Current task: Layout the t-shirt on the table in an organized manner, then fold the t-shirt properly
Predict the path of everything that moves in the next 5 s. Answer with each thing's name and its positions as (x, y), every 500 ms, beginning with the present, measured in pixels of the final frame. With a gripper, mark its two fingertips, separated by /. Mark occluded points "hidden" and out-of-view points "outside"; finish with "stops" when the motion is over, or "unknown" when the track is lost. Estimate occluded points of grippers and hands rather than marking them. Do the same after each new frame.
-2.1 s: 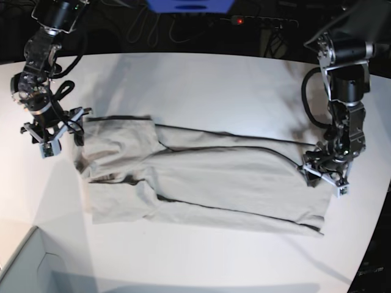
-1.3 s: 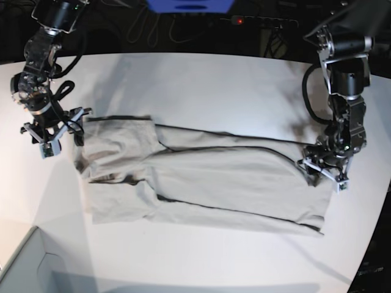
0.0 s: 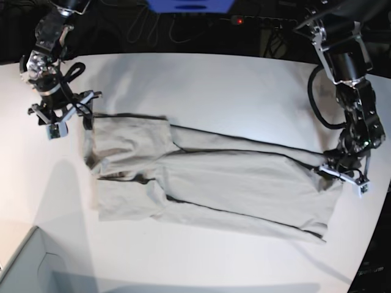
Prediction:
light grey t-shirt: (208, 178) (208, 178) (208, 178) (208, 178) (208, 178) (207, 173) (208, 157) (213, 152) (211, 170) (209, 188) (205, 190)
robot's left gripper: (334, 172)/(334, 172) (334, 165)/(334, 165) (333, 157)/(333, 158) (333, 154)/(332, 154) (333, 154)/(333, 154) (347, 148)/(347, 148) (370, 114)/(370, 114) (355, 88)/(355, 88) (320, 129)/(320, 129) (301, 167)/(301, 167) (302, 190)/(302, 190)
robot's right gripper: (90, 129)/(69, 132) (102, 121)/(81, 124) (113, 121)/(92, 125) (112, 116)/(92, 120) (107, 126)/(97, 128) (86, 121)/(85, 121) (57, 100)/(56, 100) (74, 73)/(73, 73) (104, 124)/(103, 124) (105, 179)/(104, 179) (73, 192)/(72, 192)

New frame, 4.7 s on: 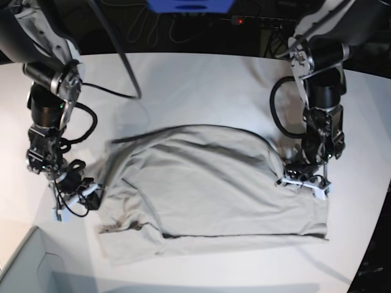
light grey t-shirt: (208, 195) (203, 186) (199, 177) (197, 168) (197, 164) (198, 161) (199, 157) (198, 156) (198, 156) (198, 156) (199, 150)
robot's left gripper: (291, 179)/(291, 179) (318, 163)/(317, 163) (343, 124)/(342, 124) (342, 115)/(342, 115) (340, 98)/(340, 99) (346, 98)/(346, 98) (346, 98)/(346, 98) (350, 91)/(344, 95) (374, 124)/(365, 135) (317, 160)/(312, 165) (328, 139)/(323, 143)
robot's right gripper: (97, 204)/(96, 204) (72, 168)/(71, 168) (60, 110)/(59, 110) (65, 81)/(64, 81) (86, 67)/(85, 67) (83, 58)/(83, 59) (93, 46)/(92, 46) (93, 48)/(76, 51) (70, 131)/(53, 132) (82, 156)/(77, 157) (79, 129)/(76, 129)

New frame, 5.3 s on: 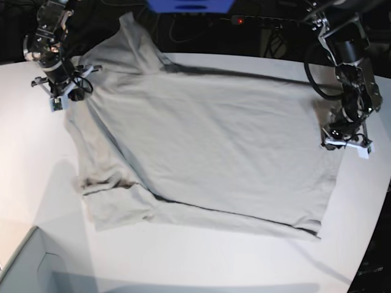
light grey t-shirt: (202, 140) (201, 140) (200, 139) (198, 141) (197, 141) (197, 141) (197, 137) (197, 131) (199, 127) stops
robot's left gripper: (332, 134)/(328, 137) (334, 133)/(329, 137) (334, 133)/(329, 137) (334, 131)/(330, 135) (339, 140)/(334, 144) (328, 164)/(323, 168) (340, 130)/(335, 133) (341, 103)/(336, 107) (344, 86)/(338, 89) (343, 89)/(338, 92) (344, 90)/(338, 92)
robot's right gripper: (82, 95)/(79, 96) (68, 151)/(64, 151) (94, 168)/(91, 168) (64, 174)/(61, 173) (81, 182)/(78, 182) (104, 148)/(101, 149) (96, 121)/(93, 122) (102, 101)/(99, 102) (113, 141)/(109, 142) (141, 165)/(124, 173) (151, 153)/(135, 163)

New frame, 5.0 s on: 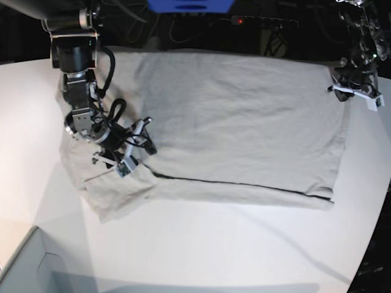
robot's right gripper: (153, 151)/(137, 161) (146, 158)/(130, 168) (144, 167)/(134, 172) (139, 197)/(138, 197) (160, 235)/(158, 236) (137, 234)/(117, 243) (119, 189)/(102, 196) (131, 192)/(115, 200) (100, 244)/(81, 248) (120, 197)/(103, 207) (132, 188)/(116, 199)

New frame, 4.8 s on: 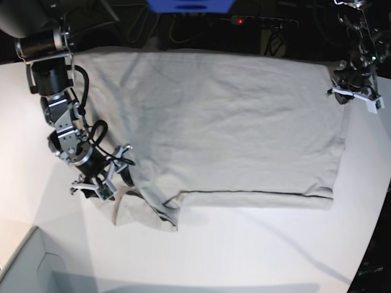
robot's left gripper: (343, 92)/(338, 95) (343, 92)/(338, 95) (343, 92)/(338, 95) (343, 92)/(338, 95) (343, 93)/(338, 96) (343, 93)/(338, 96) (343, 93)/(338, 96) (343, 93)/(338, 96) (343, 94)/(338, 97) (347, 130)/(342, 133) (325, 144)/(319, 147)
robot's right gripper: (131, 185)/(115, 196) (132, 185)/(116, 195) (133, 197)/(127, 201) (122, 204)/(121, 205) (121, 223)/(118, 224) (134, 189)/(119, 196) (131, 194)/(131, 194) (122, 227)/(121, 227) (125, 268)/(118, 270) (92, 190)/(82, 192) (85, 172)/(76, 173)

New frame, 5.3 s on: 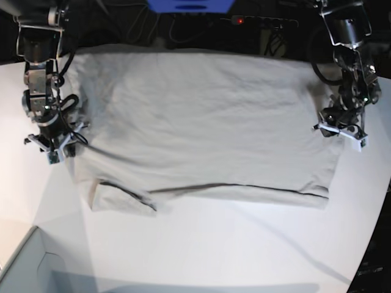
light grey t-shirt: (197, 125) (197, 121) (197, 117) (198, 115) (198, 115) (198, 115) (198, 116) stops
robot's left gripper: (330, 128)/(324, 131) (331, 103)/(326, 106) (332, 90)/(326, 93) (344, 82)/(339, 84) (351, 100)/(345, 103) (351, 103)/(345, 106) (351, 103)/(345, 106) (351, 103)/(345, 106) (354, 130)/(348, 133) (329, 162)/(317, 176) (312, 174)/(302, 190)
robot's right gripper: (75, 153)/(65, 155) (71, 131)/(61, 133) (79, 144)/(69, 146) (92, 158)/(81, 161) (102, 156)/(89, 160) (104, 159)/(91, 162) (98, 164)/(97, 164) (97, 218)/(96, 218) (102, 210)/(87, 213) (91, 163)/(76, 168) (87, 154)/(72, 158)

